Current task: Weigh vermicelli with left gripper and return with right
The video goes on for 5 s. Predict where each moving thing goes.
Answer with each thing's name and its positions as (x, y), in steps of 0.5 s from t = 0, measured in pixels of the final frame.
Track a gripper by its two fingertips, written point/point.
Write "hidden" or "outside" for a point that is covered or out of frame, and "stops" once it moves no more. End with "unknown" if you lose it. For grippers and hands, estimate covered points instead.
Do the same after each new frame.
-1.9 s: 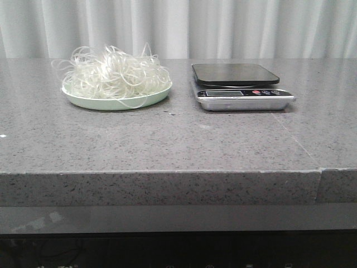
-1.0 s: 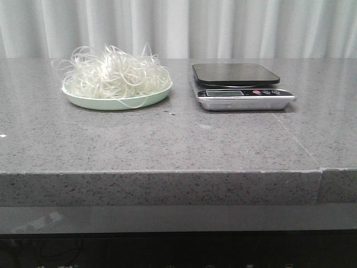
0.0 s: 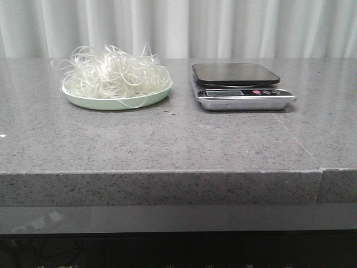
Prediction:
white vermicelli bundle: (115, 76) (115, 76) (115, 76) (115, 76) (115, 76) (115, 77) (115, 78) (114, 73) (141, 34) (201, 12) (233, 25)
left gripper: outside outside outside outside (104, 30)/(64, 25) (122, 52)/(84, 46) (131, 70)/(107, 65) (123, 61)/(113, 58) outside outside outside

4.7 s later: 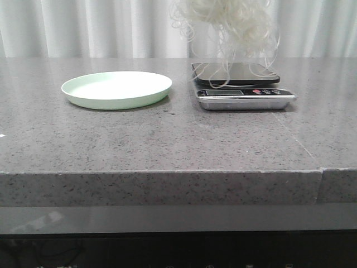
white vermicelli bundle: (232, 19) (234, 32) (237, 44) (239, 54) stops

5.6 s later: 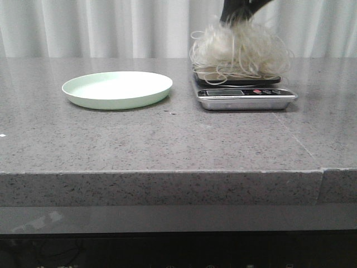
white vermicelli bundle: (239, 49) (171, 6) (127, 38) (103, 70) (102, 72) stops
right gripper: (224, 27)/(233, 27) outside outside (94, 39)/(119, 37) outside outside outside outside outside outside outside

